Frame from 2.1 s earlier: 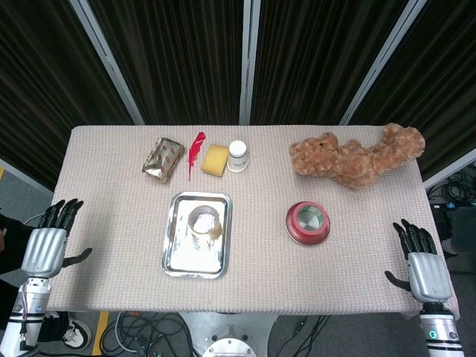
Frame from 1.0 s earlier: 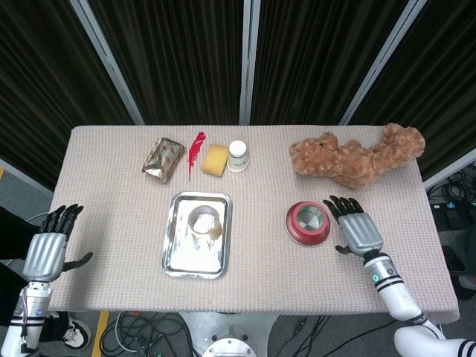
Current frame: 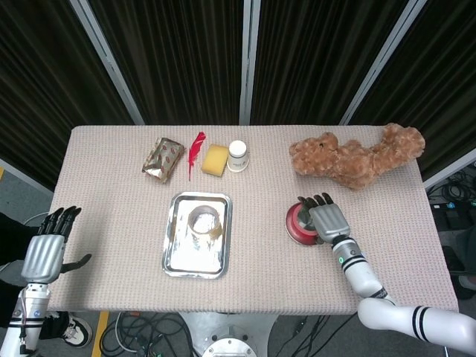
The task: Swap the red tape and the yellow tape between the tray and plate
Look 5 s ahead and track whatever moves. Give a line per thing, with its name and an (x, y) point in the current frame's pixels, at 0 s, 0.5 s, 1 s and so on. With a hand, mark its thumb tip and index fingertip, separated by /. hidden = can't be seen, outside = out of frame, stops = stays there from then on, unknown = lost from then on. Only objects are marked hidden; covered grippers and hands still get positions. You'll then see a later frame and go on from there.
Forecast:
red tape roll: (309, 219) (301, 215) (263, 237) (254, 245) stops
yellow tape roll: (204, 222) (204, 222) (204, 222) (204, 222) (204, 222) (204, 222) (204, 222) (204, 222) (210, 217) (243, 202) (257, 195)
left robot hand: (91, 255)/(81, 208) (90, 254)/(80, 208) (86, 255)/(75, 208) (85, 255)/(74, 209) (97, 253)/(88, 206) (164, 244)/(173, 196) (197, 240)/(210, 196) (198, 240)/(216, 202) (202, 234)/(223, 199) (236, 218)/(258, 187) (248, 214)/(270, 179)
right robot hand: (315, 239)/(298, 197) (312, 234)/(294, 196) (274, 254)/(252, 219) (268, 259)/(242, 225) (282, 254)/(258, 214) (352, 229)/(353, 176) (396, 233)/(411, 179) (398, 234)/(414, 180) (402, 233)/(421, 180) (416, 230)/(443, 179) (418, 229)/(447, 177)

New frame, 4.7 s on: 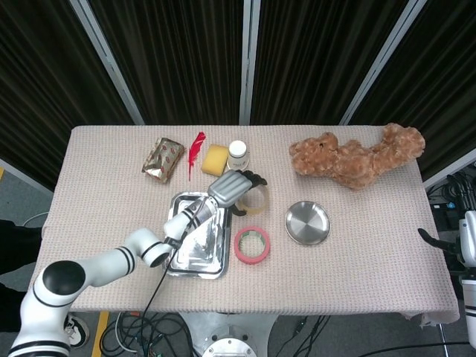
red tape roll: (252, 245) (252, 245) (252, 245) (252, 245) (252, 245) (252, 246) (252, 247) (243, 238) (208, 230) (197, 226) (198, 224)
left robot hand: (246, 213)/(266, 183) (250, 216)/(273, 177) (235, 233)/(262, 202) (224, 248)/(254, 225) (229, 257)/(267, 235) (237, 259)/(275, 240) (239, 258)/(275, 242) (231, 250)/(264, 231) (196, 243)/(225, 219) (178, 241)/(205, 212) (130, 239)/(134, 198)
right robot hand: (418, 229)/(447, 177) (417, 228)/(446, 176) (417, 228)/(446, 176) (416, 229)/(445, 177) (415, 229)/(442, 177) (414, 231)/(439, 179) (414, 233)/(439, 181) (412, 232)/(436, 180) (406, 232)/(429, 180) (394, 233)/(410, 180) (353, 230)/(352, 178)

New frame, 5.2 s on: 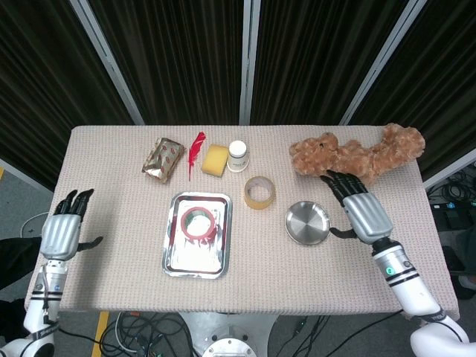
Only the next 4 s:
yellow tape roll: (260, 193) (260, 193) (260, 193) (261, 193) (277, 201) (302, 216) (312, 219) stops
left robot hand: (103, 238)/(94, 190) (90, 249)/(74, 202) (89, 253)/(74, 205) (87, 254)/(71, 206) (91, 255)/(74, 207) (93, 255)/(77, 207) (91, 253)/(75, 205) (85, 249)/(68, 201) (80, 245)/(68, 197)
right robot hand: (330, 229)/(321, 176) (287, 216)/(270, 170) (267, 213)/(251, 171) (263, 208)/(249, 168) (280, 217)/(266, 175) (305, 233)/(292, 190) (317, 240)/(302, 194) (343, 245)/(338, 195) (392, 268)/(403, 217)

